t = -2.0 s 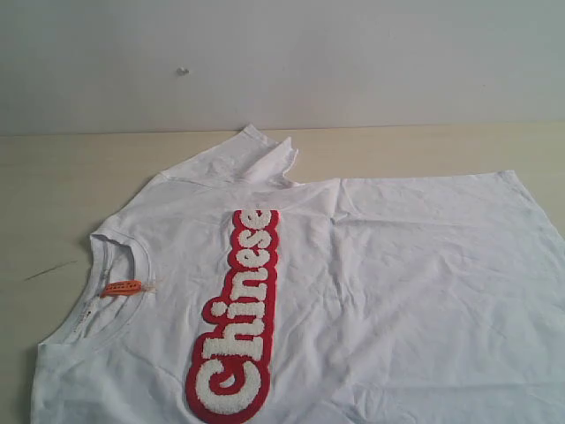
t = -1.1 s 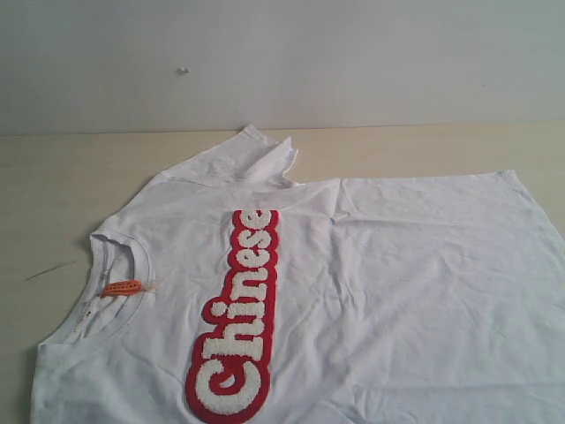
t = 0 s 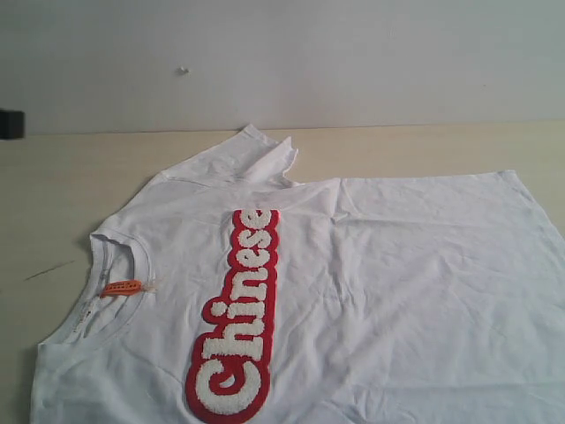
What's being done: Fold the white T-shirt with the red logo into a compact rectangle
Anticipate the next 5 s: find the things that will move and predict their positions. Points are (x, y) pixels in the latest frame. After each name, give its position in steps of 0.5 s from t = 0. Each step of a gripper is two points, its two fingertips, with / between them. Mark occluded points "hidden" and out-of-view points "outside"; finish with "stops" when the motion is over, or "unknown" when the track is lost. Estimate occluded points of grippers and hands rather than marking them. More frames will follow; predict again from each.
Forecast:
robot's left gripper: outside (78, 276)/(76, 283) (101, 254)/(84, 314) (109, 252)/(91, 312) (112, 259)/(93, 318) (115, 248)/(99, 307) (118, 253)/(104, 312) (116, 262)/(101, 322) (117, 260)/(101, 320) (117, 257)/(102, 317) (119, 255)/(106, 315)
robot's right gripper: outside outside outside outside outside outside outside outside outside/(540, 234) outside/(563, 231) outside

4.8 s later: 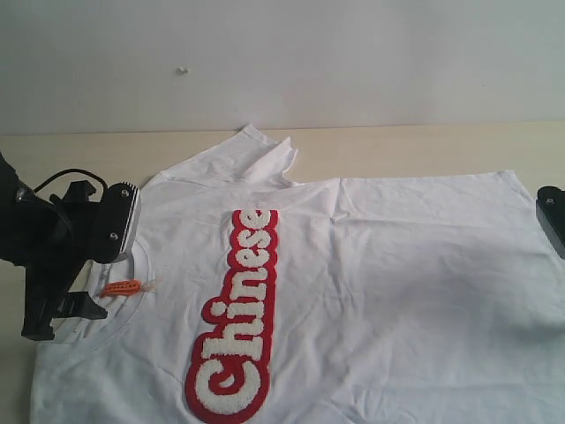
robot's left gripper: (118, 255)/(103, 315) (120, 255)/(108, 315) (120, 257)/(108, 316) (119, 262)/(105, 323) (119, 291)/(100, 350) (106, 252)/(90, 308) (89, 261)/(75, 313) (106, 257)/(92, 310) (105, 265)/(90, 319) (111, 278)/(97, 321) (115, 254)/(96, 327)
robot's right gripper: outside/(563, 251) outside/(563, 254) outside outside stops

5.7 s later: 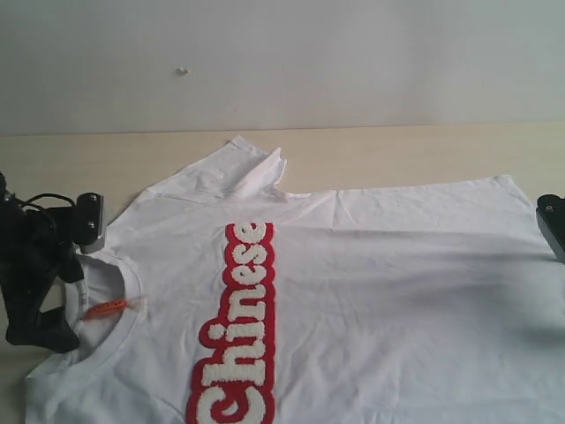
robot's left gripper: (72, 290)/(65, 357) (75, 279)/(41, 354) (86, 283)/(52, 368) (99, 292)/(69, 374) (85, 278)/(58, 349) (94, 296)/(69, 366) (95, 297)/(69, 367) (76, 339)/(74, 345) (62, 318)/(60, 324) stops
robot's right gripper: outside outside outside outside outside outside outside outside outside/(554, 276) stops

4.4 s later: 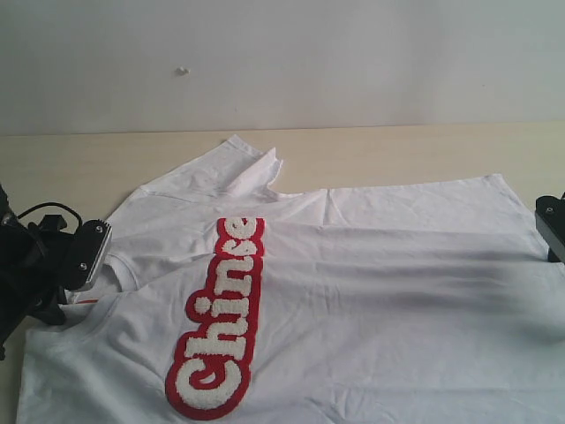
white T-shirt with red logo: (304, 302) (304, 302) (304, 303) (306, 304) (307, 305) (306, 305) (299, 299) (274, 264) (248, 230) (236, 197) (238, 134)
robot's left gripper: (62, 315)/(60, 321) (62, 315)/(60, 321) (62, 315)/(60, 320) (63, 313)/(61, 318) (65, 310)/(63, 316) (71, 308)/(69, 314) (68, 306)/(67, 311) (0, 231)/outside outside outside outside
robot's right gripper: outside/(554, 277) outside/(555, 276) outside outside outside outside outside outside (556, 110)/(557, 102) (544, 54)/(547, 47) outside

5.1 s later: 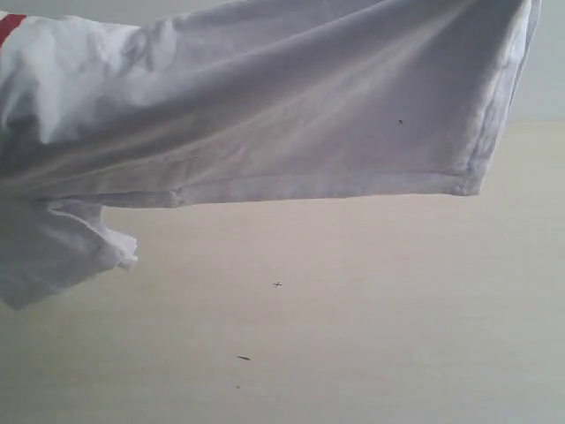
white T-shirt with red logo: (238, 119) (215, 198) (199, 259) (214, 249) (222, 241) (219, 244) (216, 245) (213, 245) (209, 241) (203, 237) (196, 234)
robot's left gripper: outside outside outside (27, 165)/(29, 169) (24, 146)/(42, 178) (3, 148)/(47, 173) outside/(41, 185) outside/(45, 184) outside/(42, 146) (7, 128)/(53, 132) (1, 129)/(28, 111)
robot's right gripper: outside (516, 105)/(518, 99) (461, 161)/(463, 156) (463, 165)/(464, 159) (464, 159)/(468, 147) (458, 161)/(479, 131) (447, 133)/(477, 111) (440, 126)/(446, 123) (448, 207)/(449, 206) (446, 216)/(447, 215) (447, 217)/(448, 216)

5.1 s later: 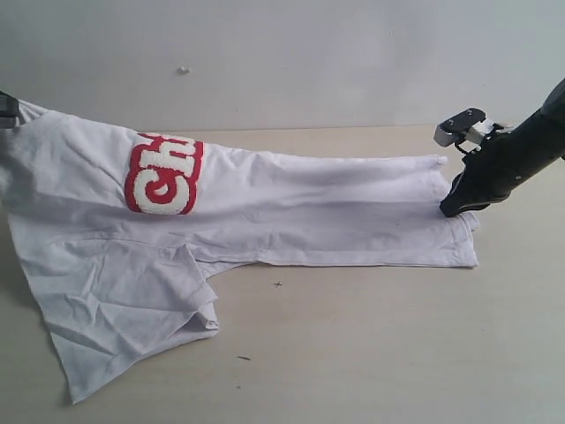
white T-shirt with red logo: (195, 233) (209, 245) (210, 245) (210, 245) (208, 254) (200, 283) stops
robot's left gripper: outside/(19, 109) outside/(10, 84) (89, 175)/(106, 175) (154, 274)/(154, 275) (105, 346)/(105, 347) (63, 400)/(64, 401) (79, 295)/(80, 295) (84, 212)/(85, 212) (88, 209)/(89, 209) (92, 212)/(92, 212) (96, 223)/(96, 223)
robot's right gripper: (447, 217)/(448, 216) (447, 217)/(449, 216) (448, 217)/(449, 216) (447, 218)/(449, 217) (446, 223)/(447, 222) (444, 263)/(445, 263) (464, 239)/(465, 238) (429, 150)/(441, 143) (466, 168)/(466, 168) (447, 194)/(447, 194) (439, 191)/(439, 191)

